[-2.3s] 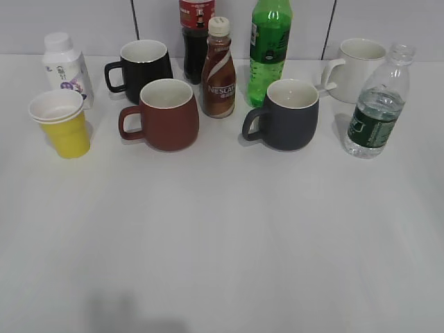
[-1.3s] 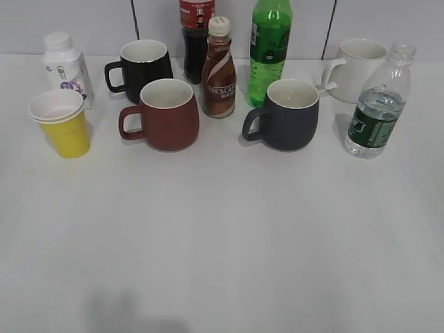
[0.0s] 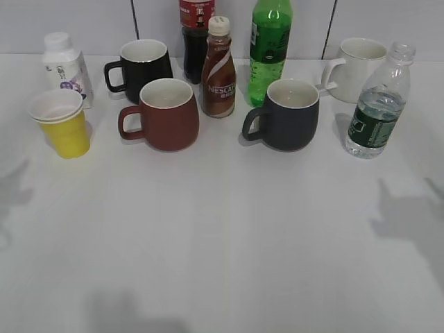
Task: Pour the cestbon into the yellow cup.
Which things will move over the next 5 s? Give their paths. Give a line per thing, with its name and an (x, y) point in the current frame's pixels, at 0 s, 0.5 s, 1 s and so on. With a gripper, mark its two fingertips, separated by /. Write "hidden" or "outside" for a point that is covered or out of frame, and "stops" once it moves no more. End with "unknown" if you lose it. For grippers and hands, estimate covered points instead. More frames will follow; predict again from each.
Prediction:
yellow paper cup: (63, 123) (63, 123) (63, 123) (64, 121) (69, 117) (71, 115) (64, 123) (109, 150) (155, 161) (206, 156) (247, 152)
clear water bottle with green label: (378, 106) (378, 106) (378, 106) (378, 106) (378, 106) (379, 105) (380, 101) (380, 101) (381, 100) (374, 96) (362, 92)
robot's left gripper: outside (13, 150)/(46, 154) (38, 143)/(76, 147) (48, 143)/(85, 147) (62, 114)/(97, 117) (69, 114)/(91, 116) (63, 120)/(85, 125) (112, 144)/(131, 154) (161, 159)/(178, 174) (206, 149)/(223, 165) (255, 153)/(272, 172)
robot's right gripper: outside outside outside (439, 90)/outside (423, 103)/outside (382, 117)/(426, 108) (370, 116)/(413, 109) (351, 113)/(390, 106) (351, 106)/(378, 101) (339, 118)/(365, 105) (320, 109)/(342, 81)

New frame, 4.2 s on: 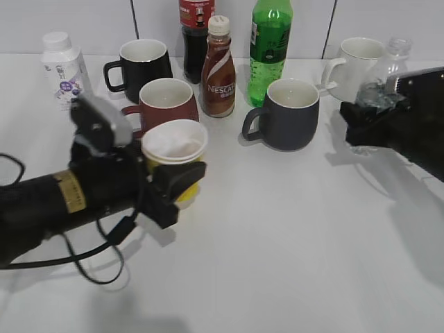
yellow paper cup: (176, 160) (232, 152) (262, 151) (268, 148) (274, 145) (277, 142) stops
clear water bottle with green label: (377, 101) (371, 92) (353, 91) (355, 86) (355, 82) (354, 79) (353, 74) (350, 70) (350, 68) stops
robot's left gripper: (183, 154)/(200, 168) (233, 147)/(251, 164) (261, 147)/(279, 165) (268, 145)/(287, 164) (278, 139)/(296, 157) stops
robot's right gripper: (344, 109)/(370, 103) (335, 106)/(361, 85) (319, 101)/(338, 68) (322, 90)/(337, 56) (328, 87)/(341, 52) (327, 87)/(339, 52) (326, 80)/(338, 45) (323, 74)/(333, 39) (325, 71)/(334, 36) (327, 69)/(335, 34) (329, 68)/(335, 34)

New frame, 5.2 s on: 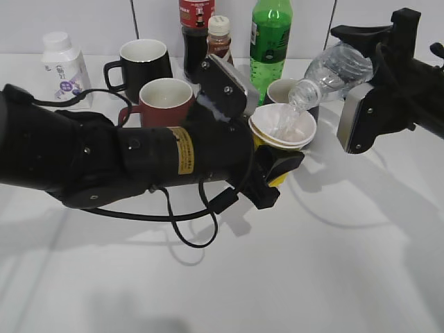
yellow paper cup: (277, 144) (277, 145) (277, 143) (274, 132) (250, 109) (175, 95) (101, 80) (63, 77) (72, 89) (82, 100) (88, 108)
clear water bottle with green label: (350, 66) (351, 65) (353, 65) (363, 56) (379, 45) (391, 57) (402, 69) (408, 76) stops
robot's left gripper: (279, 140)/(297, 159) (279, 142)/(296, 160) (278, 140)/(296, 159) (277, 131)/(296, 148) (257, 105)/(277, 120) (165, 82)/(186, 92) (75, 68)/(98, 73) (71, 81)/(91, 84) (83, 102)/(102, 107) (85, 99)/(107, 105) (86, 102)/(113, 110)
robot's right gripper: (329, 67)/(336, 33) (330, 65)/(337, 31) (328, 65)/(339, 30) (322, 60)/(346, 26) (348, 56)/(380, 38) (366, 86)/(399, 77) stops

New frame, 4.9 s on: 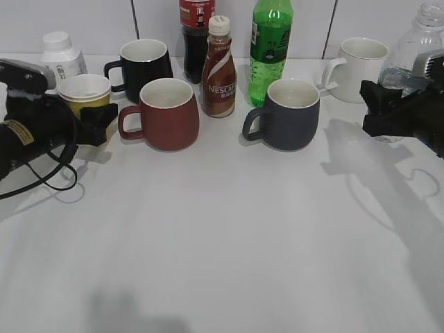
clear water bottle with green label: (408, 76) (408, 76) (400, 69) (383, 84) (379, 95) (379, 98) stops
robot's left gripper: (86, 101)/(113, 109) (84, 101)/(115, 111) (84, 106)/(114, 116) (76, 107)/(108, 116) (76, 114)/(107, 124) (62, 123)/(95, 132) (49, 131)/(83, 138) (57, 146)/(91, 150) outside/(30, 155) outside outside
robot's right gripper: (367, 86)/(400, 78) (367, 86)/(400, 78) (362, 83)/(395, 74) (348, 91)/(377, 83) (348, 105)/(377, 100) (344, 110)/(382, 105) (351, 128)/(390, 124) (363, 145)/(402, 143) (407, 174)/outside outside outside

